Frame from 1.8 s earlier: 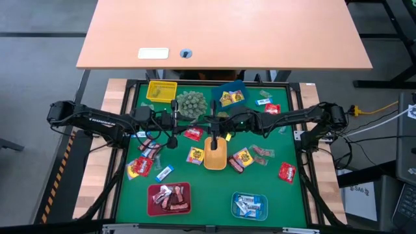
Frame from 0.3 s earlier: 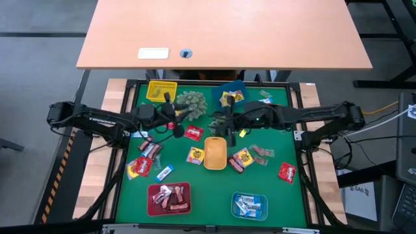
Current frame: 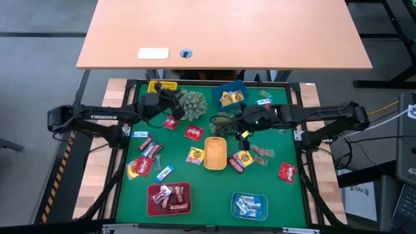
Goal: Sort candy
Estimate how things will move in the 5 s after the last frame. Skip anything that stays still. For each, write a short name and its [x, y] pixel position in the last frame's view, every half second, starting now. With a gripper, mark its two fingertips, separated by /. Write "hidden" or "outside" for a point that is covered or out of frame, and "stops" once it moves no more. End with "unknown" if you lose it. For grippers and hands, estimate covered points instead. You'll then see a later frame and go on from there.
red candy in clear wrapper: [257, 150] [257, 150] hidden hidden hidden hidden hidden hidden hidden [224, 134] [213, 131]
robot's left gripper: [183, 89]/[185, 92] [164, 83]/[166, 85] [159, 84]/[164, 87] [164, 89]/[169, 92] [166, 90]/[171, 93] [166, 90]/[171, 93] [171, 94]/[175, 98] [179, 99]/[183, 103] [191, 109]/[192, 115] [194, 120]/[195, 124] [194, 121]/[196, 122]
robot's right gripper: [225, 134]/[225, 126] [235, 140]/[234, 132] [249, 144]/[250, 137] [261, 151]/[263, 145] [256, 152]/[258, 146] [256, 152]/[258, 146] [257, 149]/[257, 147] [253, 148]/[253, 147] [244, 145]/[244, 144] [225, 134]/[226, 133] [218, 129]/[218, 127]

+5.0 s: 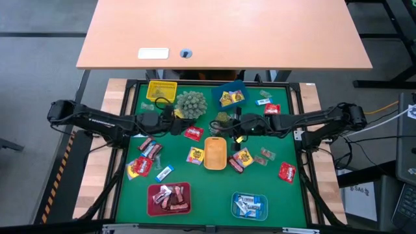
red candy in clear wrapper: [213, 131] [210, 131] [210, 132] [210, 133] [210, 133] [212, 133] [213, 125] [212, 114] hidden hidden hidden
robot's left gripper: [194, 121]/[196, 122] [202, 126]/[204, 127] [208, 132]/[210, 133] [210, 133]/[212, 133] [211, 133]/[212, 133] [211, 133]/[211, 133] [211, 130]/[211, 130] [202, 96]/[202, 97] [173, 80]/[174, 80] [162, 85]/[164, 85] [161, 84]/[166, 86]
robot's right gripper: [218, 129]/[218, 127] [211, 131]/[211, 129] [210, 133]/[210, 132] [211, 134]/[211, 132] [210, 135]/[210, 133] [210, 137]/[211, 130] [222, 134]/[223, 125] [240, 134]/[241, 126] [241, 135]/[241, 126] [241, 128]/[244, 120] [255, 102]/[260, 96]

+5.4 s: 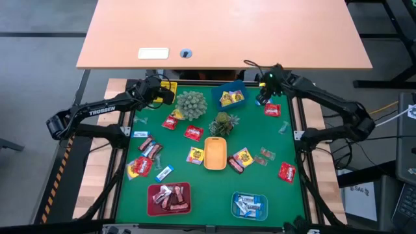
green candy in clear wrapper: hidden hidden hidden hidden hidden [239, 88] [227, 106] [215, 129] [211, 137] stops
robot's left gripper: [161, 84]/[166, 86] [161, 84]/[166, 86] [162, 85]/[167, 87] [163, 86]/[168, 88] [166, 88]/[171, 91] [183, 97]/[185, 102] [197, 117]/[197, 124] [207, 136]/[206, 143] [210, 138]/[209, 145] [210, 136]/[210, 141] [210, 137]/[210, 139]
robot's right gripper: [261, 91]/[267, 86] [264, 94]/[270, 90] [262, 98]/[267, 94] [263, 98]/[265, 96] [266, 95]/[267, 94] [255, 86]/[256, 85] [230, 111]/[231, 109] [218, 134]/[218, 133] [211, 141]/[211, 139] stops

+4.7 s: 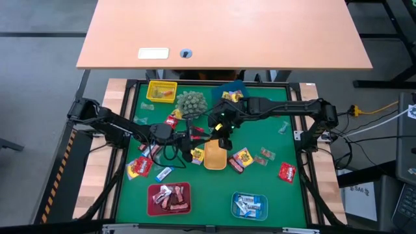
green candy in clear wrapper: [211, 136] [211, 136] [213, 134] [200, 116] [177, 85] [168, 86] [162, 88] stops
robot's left gripper: [210, 136]/[210, 139] [210, 137]/[210, 139] [210, 136]/[210, 137] [203, 110]/[203, 112] [177, 85]/[178, 86] [169, 86]/[171, 87] [166, 84]/[171, 85] [177, 89]/[181, 92] [188, 116]/[191, 121] [189, 119]/[191, 124] [174, 119]/[179, 126]
robot's right gripper: [211, 140]/[211, 139] [211, 141]/[211, 138] [215, 137]/[215, 130] [233, 131]/[233, 123] [243, 135]/[243, 127] [242, 134]/[241, 127] [245, 134]/[245, 127] [248, 133]/[248, 125] [255, 138]/[254, 130] [257, 141]/[257, 134] [257, 142]/[257, 134]

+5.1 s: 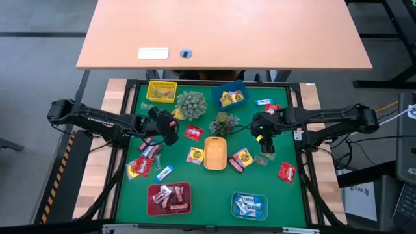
red Skittles packet: [170, 122] [170, 122] [170, 122] [171, 122] [171, 122] [174, 123] [180, 130] [192, 139] [204, 143] [217, 147] [216, 158]
robot's left gripper: [172, 118]/[177, 125] [169, 121]/[174, 128] [172, 122]/[176, 129] [172, 122]/[176, 130] [173, 124]/[175, 128] [176, 128]/[177, 128] [182, 132]/[182, 132] [191, 143]/[191, 143] [200, 147]/[200, 147] [217, 153]/[217, 153] [217, 150]/[218, 154]
robot's right gripper: [257, 142]/[257, 135] [257, 142]/[256, 134] [256, 141]/[255, 134] [255, 141]/[255, 134] [255, 141]/[255, 134] [255, 141]/[255, 134] [255, 141]/[254, 134] [255, 141]/[254, 134] [255, 141]/[255, 134] [265, 129]/[264, 122] [270, 106]/[273, 100]

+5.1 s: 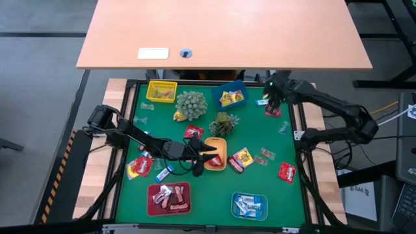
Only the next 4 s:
red Skittles packet: [272, 110] [272, 110] [272, 110] [273, 110] [275, 110] [261, 121] [243, 135] [225, 149] [216, 153]
robot's left gripper: [217, 150]/[218, 155] [217, 150]/[218, 155] [217, 150]/[218, 155] [217, 150]/[218, 155] [217, 150]/[218, 155] [215, 139]/[217, 145] [208, 127]/[211, 131] [194, 113]/[198, 118] [175, 114]/[178, 119]
robot's right gripper: [271, 100]/[275, 94] [275, 98]/[280, 94] [272, 108]/[277, 104] [273, 109]/[276, 107] [275, 108]/[275, 108] [264, 109]/[264, 109] [237, 127]/[237, 127] [225, 146]/[225, 146] [219, 152]/[219, 152]

